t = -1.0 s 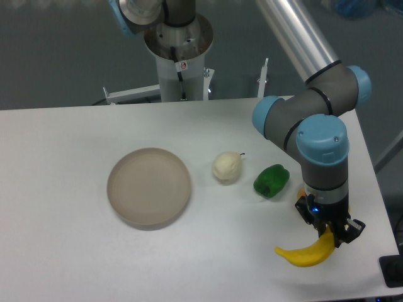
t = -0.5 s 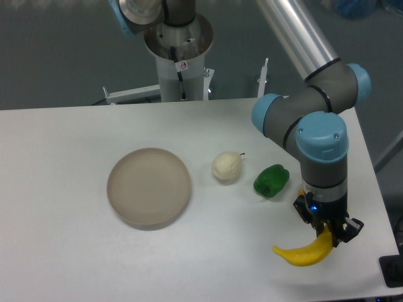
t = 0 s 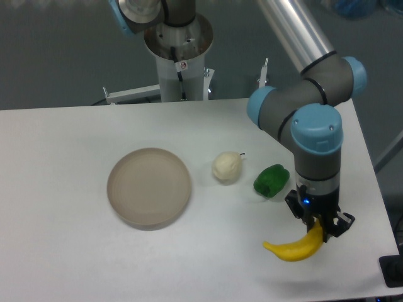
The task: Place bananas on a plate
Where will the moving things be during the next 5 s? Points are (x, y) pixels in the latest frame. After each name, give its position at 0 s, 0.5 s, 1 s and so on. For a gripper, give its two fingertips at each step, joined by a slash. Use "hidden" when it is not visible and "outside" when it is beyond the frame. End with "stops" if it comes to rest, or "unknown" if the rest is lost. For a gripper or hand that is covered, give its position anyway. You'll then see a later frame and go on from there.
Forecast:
yellow banana: (306, 242) (268, 220) (212, 219) (175, 207) (160, 196) (153, 197) stops
gripper: (325, 239)/(312, 233) (283, 211)/(270, 206) (224, 213)/(211, 210) (184, 197)/(172, 193) (178, 187)/(169, 181) (167, 193)/(157, 188) (165, 193)/(156, 189) (167, 193)/(157, 189) (168, 192)/(159, 187) (175, 194)/(153, 183) (188, 201)/(158, 188)

